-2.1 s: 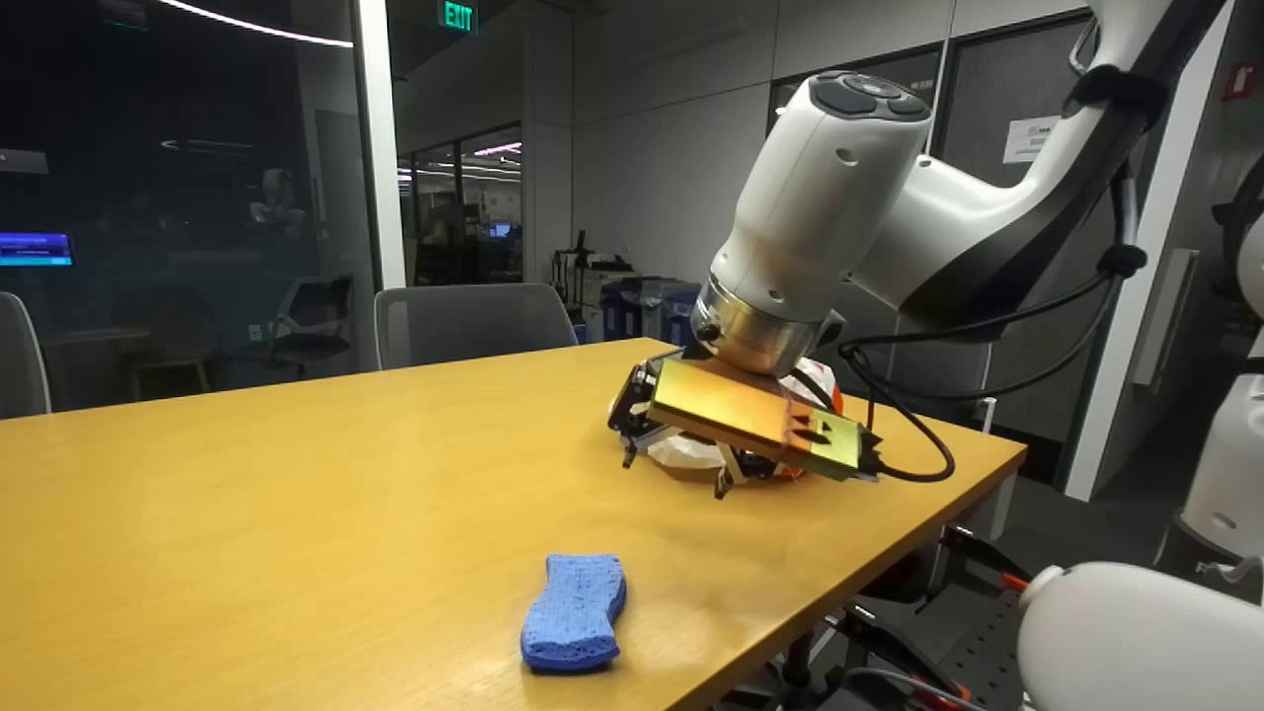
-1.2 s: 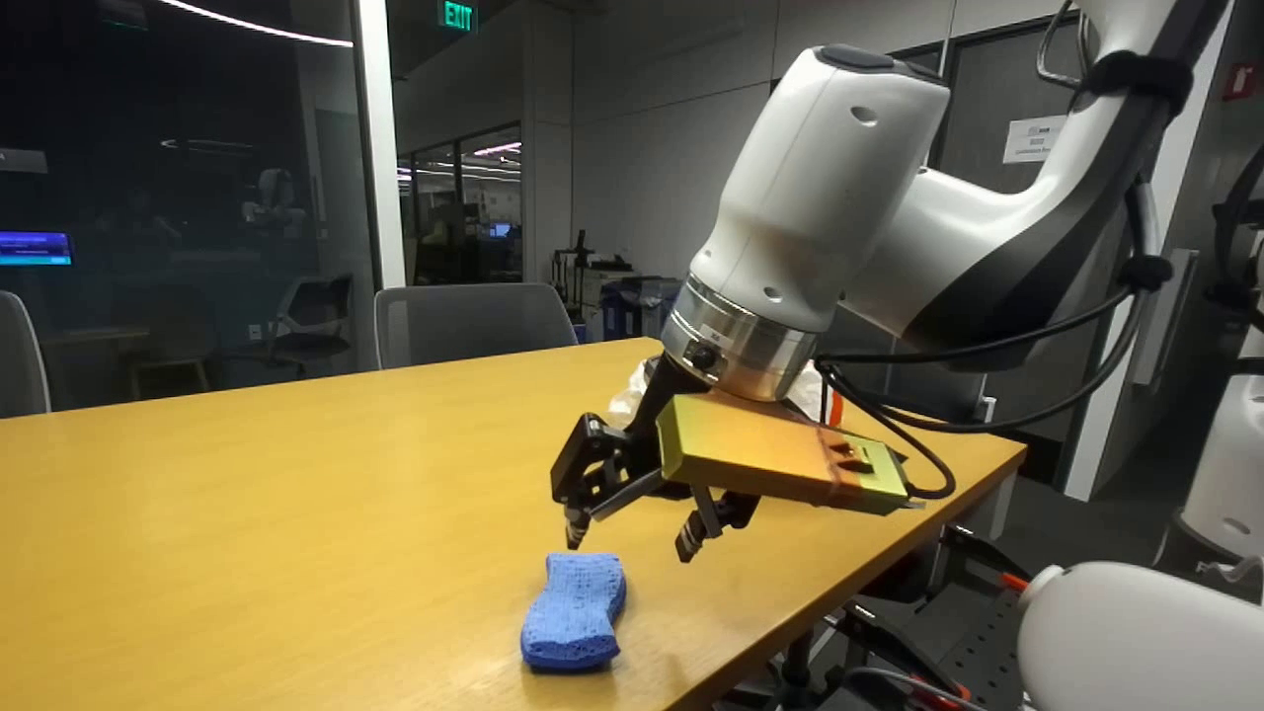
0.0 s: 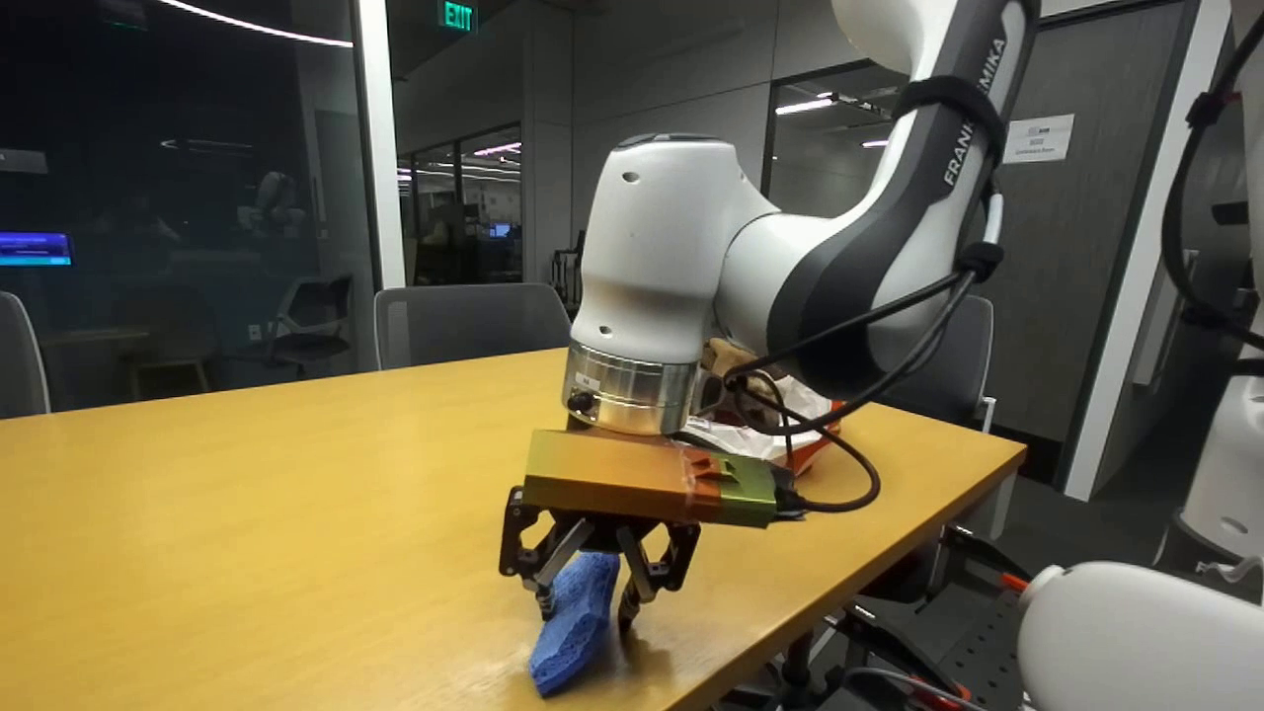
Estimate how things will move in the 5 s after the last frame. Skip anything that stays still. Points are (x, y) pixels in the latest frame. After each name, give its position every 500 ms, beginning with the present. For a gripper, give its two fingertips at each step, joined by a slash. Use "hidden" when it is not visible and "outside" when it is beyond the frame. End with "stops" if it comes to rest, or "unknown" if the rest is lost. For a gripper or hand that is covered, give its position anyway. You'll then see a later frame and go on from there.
blue sponge: (573, 620) (595, 626) (658, 602) (702, 491) (689, 322) (689, 320) (693, 348) (684, 358) (691, 367) (689, 376) (686, 384)
gripper: (618, 623)/(544, 618) (592, 631)/(573, 630) (643, 595)/(628, 595) (692, 486)/(679, 487) (673, 305)/(662, 304) (664, 304)/(655, 302) (688, 335)/(680, 334) (675, 346)/(668, 345) (685, 355)/(677, 355) (706, 359)/(665, 356) (710, 376)/(645, 371)

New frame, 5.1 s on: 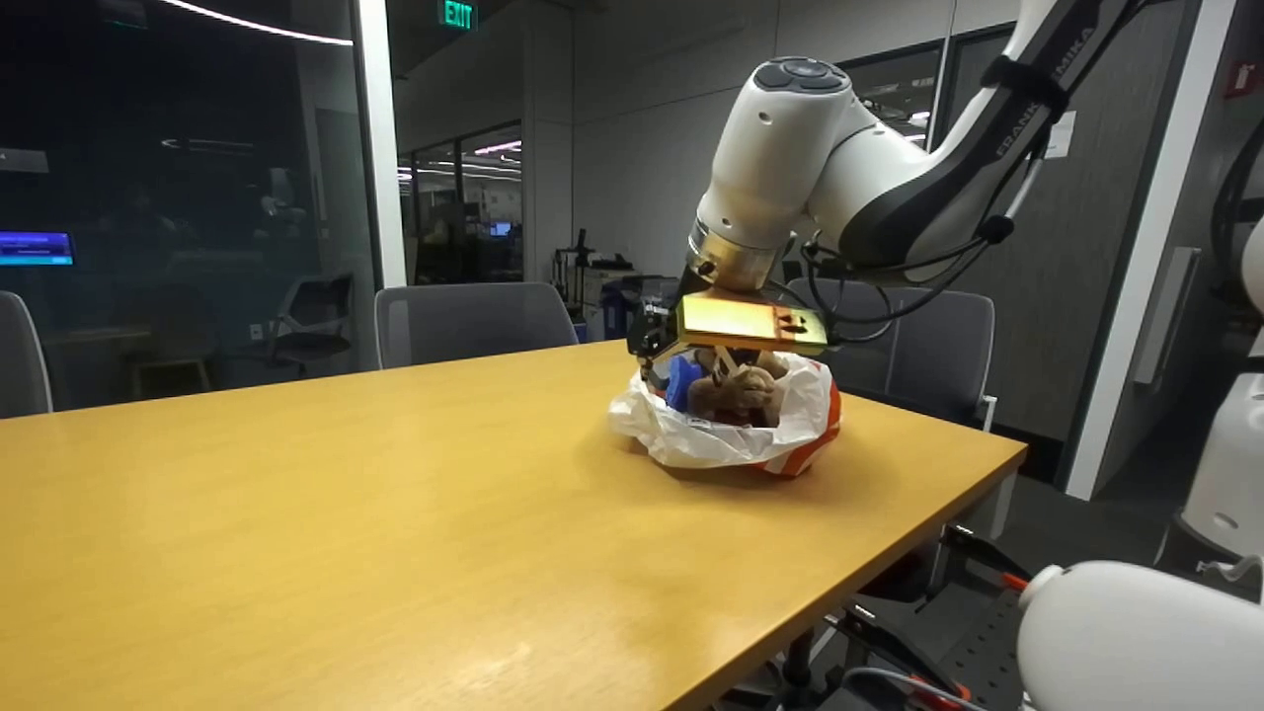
white and orange plastic bag: (727, 413) (727, 413) (727, 413) (727, 413) (727, 414) (726, 418) (724, 419) (723, 416) (722, 408) (719, 394) (707, 377)
gripper: (711, 382)/(644, 377) (713, 386)/(647, 381) (679, 394)/(608, 392) (666, 372)/(599, 372) (665, 388)/(601, 389) (662, 413)/(611, 417) (641, 418)/(625, 419) (637, 417)/(635, 417) (633, 372)/(632, 372) (661, 293)/(659, 293) (681, 219)/(680, 219)

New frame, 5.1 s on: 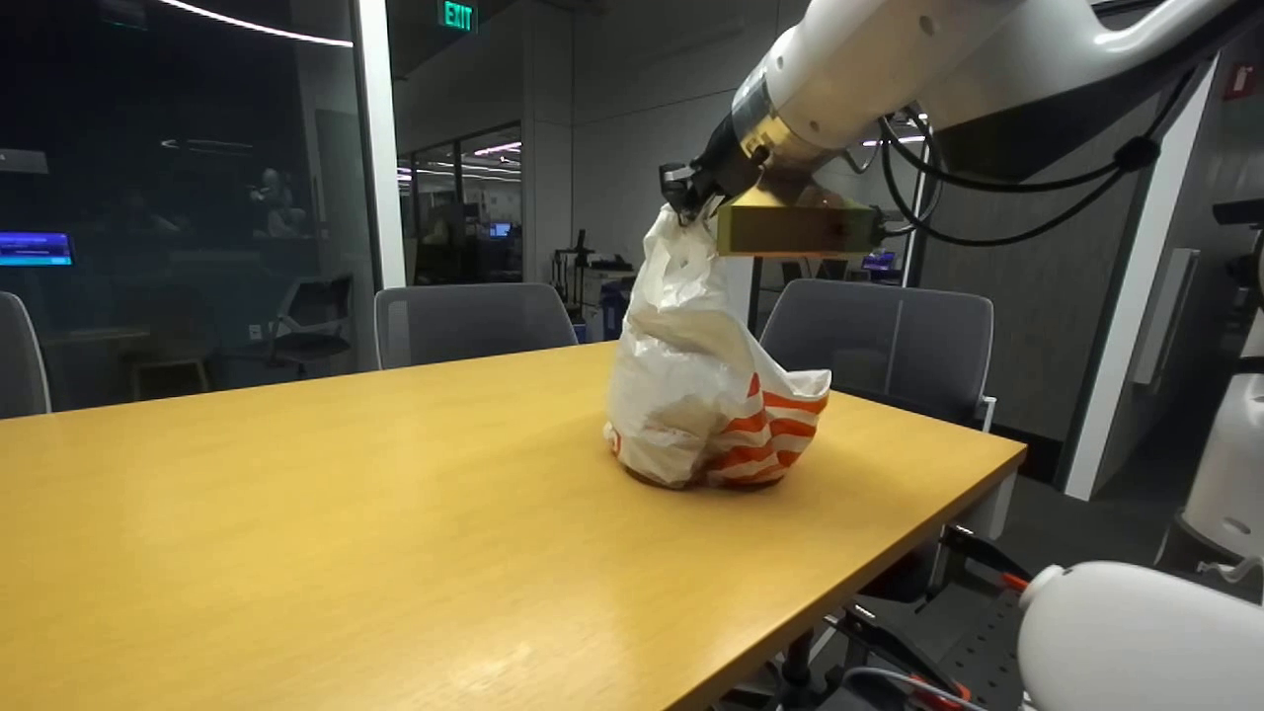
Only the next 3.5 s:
gripper: (682, 219)/(680, 219) (680, 259)/(668, 259) (718, 255)/(666, 249) (742, 257)/(673, 238) (748, 211)/(686, 173) (738, 259)/(674, 223) (830, 281)/(754, 267) (828, 256)/(746, 245)

